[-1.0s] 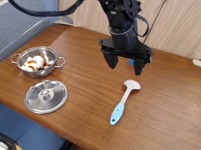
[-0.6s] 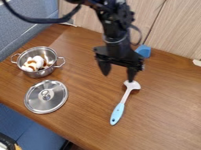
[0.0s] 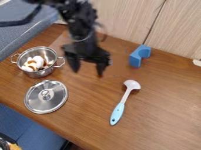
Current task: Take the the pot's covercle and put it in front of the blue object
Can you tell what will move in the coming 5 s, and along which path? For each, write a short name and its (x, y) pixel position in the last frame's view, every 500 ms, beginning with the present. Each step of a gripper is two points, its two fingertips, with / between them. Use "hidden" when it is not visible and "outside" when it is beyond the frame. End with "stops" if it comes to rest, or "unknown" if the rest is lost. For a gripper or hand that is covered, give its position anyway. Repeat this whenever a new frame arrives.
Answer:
round silver pot lid: (46, 97) (46, 97) (47, 95) (49, 91) (56, 92) (68, 88) (82, 76) (95, 62) (107, 43) (113, 50) (114, 51)
black robot gripper: (76, 72)/(100, 76) (44, 91)/(69, 94) (36, 98)/(61, 100) (44, 94)/(58, 95) (51, 95)/(59, 96) (63, 90)/(70, 92) (77, 79)/(84, 80) (90, 66)/(97, 67) (103, 46)/(110, 46) (108, 51)/(116, 52) (107, 53)/(118, 54)

